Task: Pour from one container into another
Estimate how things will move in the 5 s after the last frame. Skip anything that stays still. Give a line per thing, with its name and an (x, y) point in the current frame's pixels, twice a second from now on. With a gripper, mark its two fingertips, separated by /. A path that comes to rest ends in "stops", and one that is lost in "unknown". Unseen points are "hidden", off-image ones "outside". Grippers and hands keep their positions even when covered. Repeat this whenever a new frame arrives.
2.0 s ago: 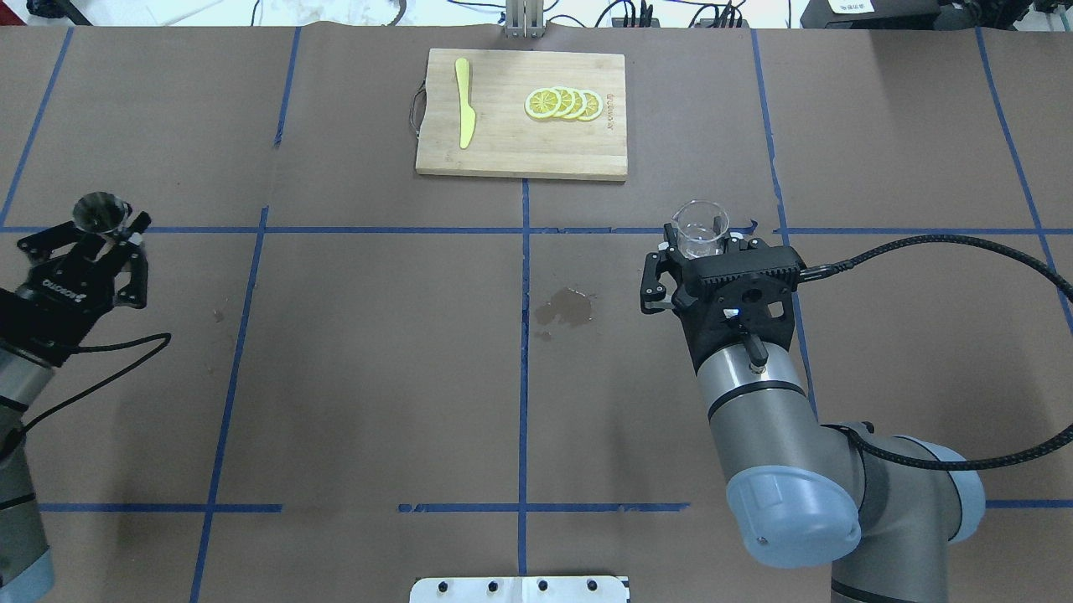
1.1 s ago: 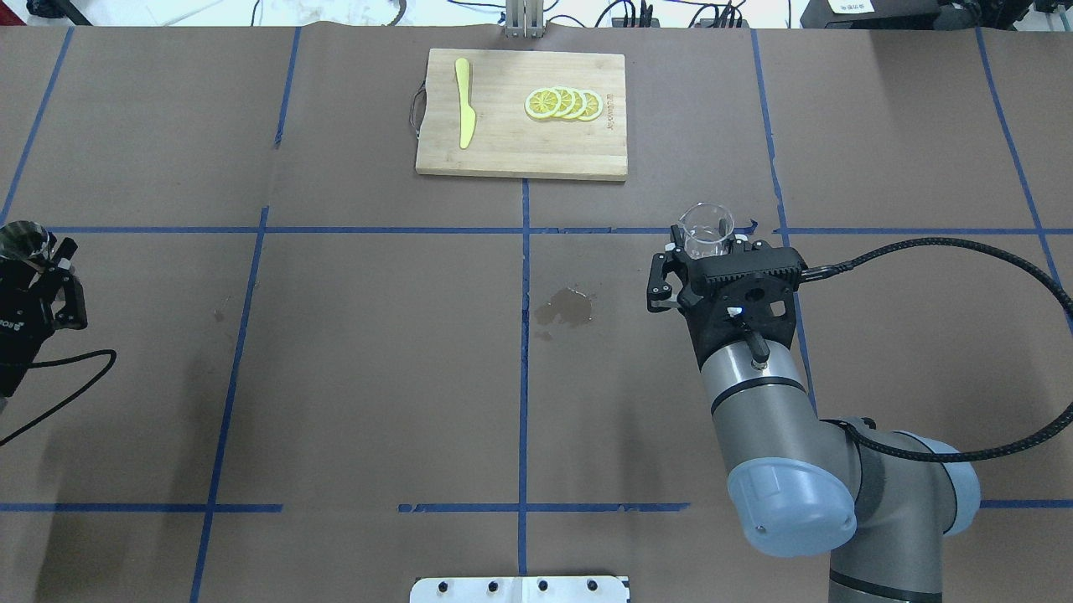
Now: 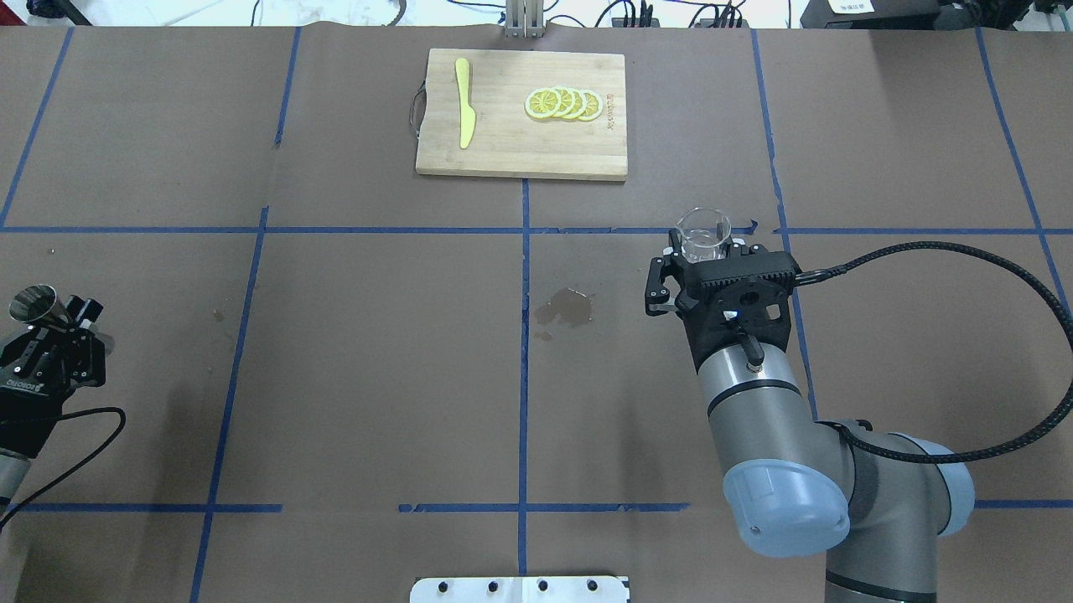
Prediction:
steel double-cone jigger: (69, 320) (90, 328) (111, 338) (117, 343) (117, 343) (118, 345) (119, 357) (116, 364) stops
robot's left gripper: (84, 300)/(97, 302) (105, 311)/(118, 314) (126, 326)/(139, 329) (134, 331)/(146, 335) (134, 331)/(146, 335) (134, 331)/(146, 335) (131, 330)/(150, 336) (126, 329)/(154, 338) (98, 330)/(157, 348) (73, 334)/(133, 352) (77, 359)/(133, 380)

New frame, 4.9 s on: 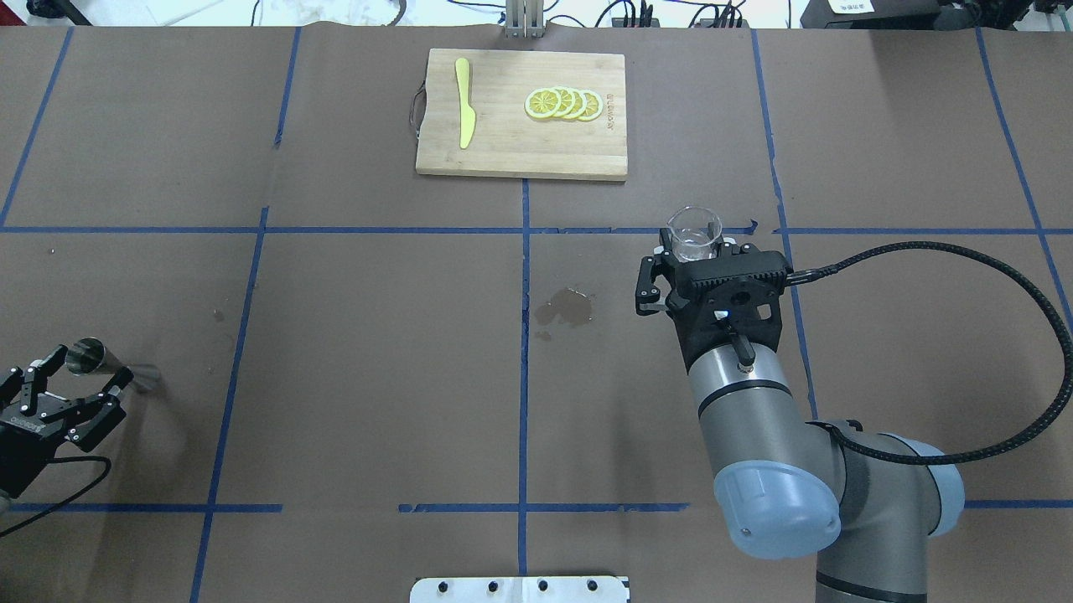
small clear glass cup: (694, 233) (694, 233) (695, 233) (696, 233) (696, 234) (700, 244) (719, 264) (747, 290) (766, 308) (778, 319) (790, 330)
robot's left gripper: (72, 350)/(130, 371) (60, 375)/(115, 398) outside/(29, 384) outside outside outside outside outside outside stops
robot's right gripper: (664, 227)/(707, 222) (664, 227)/(707, 222) (664, 227)/(708, 222) (665, 227)/(708, 221) (666, 228)/(709, 222) (670, 236)/(712, 232) (685, 253)/(725, 253) (722, 277)/(759, 278) (754, 295)/(789, 295) (763, 312)/(796, 311) (762, 316)/(795, 315)

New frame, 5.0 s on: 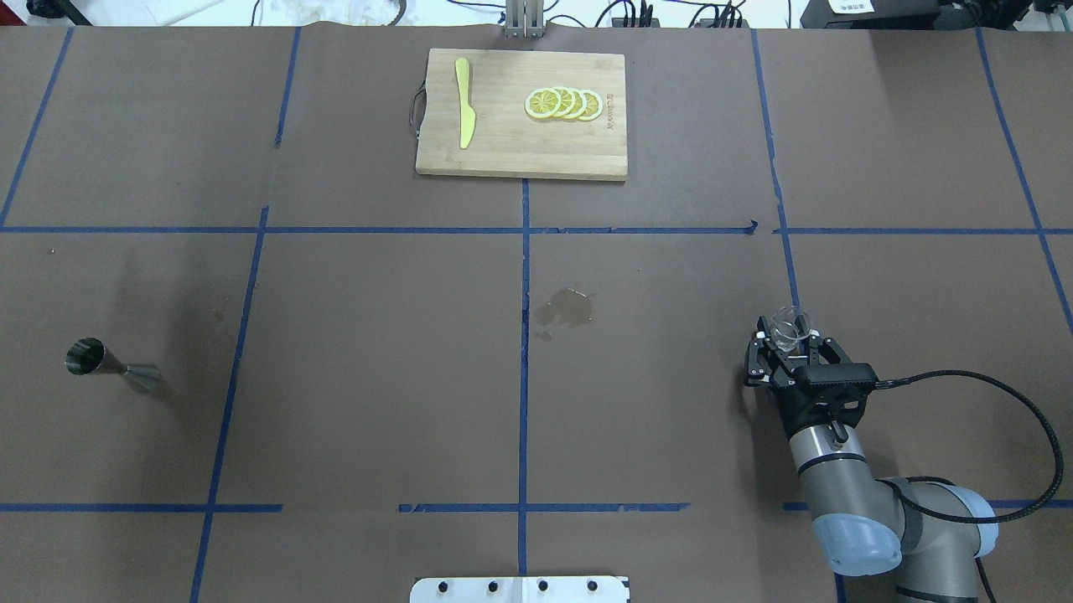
robot's right gripper: (762, 316)/(795, 315) (762, 316)/(795, 316) (750, 321)/(810, 320) (754, 322)/(815, 321) (761, 338)/(822, 335) (780, 372)/(843, 365) (857, 380)/(919, 370) (898, 343)/(961, 335) (952, 268)/(1016, 258) outside outside

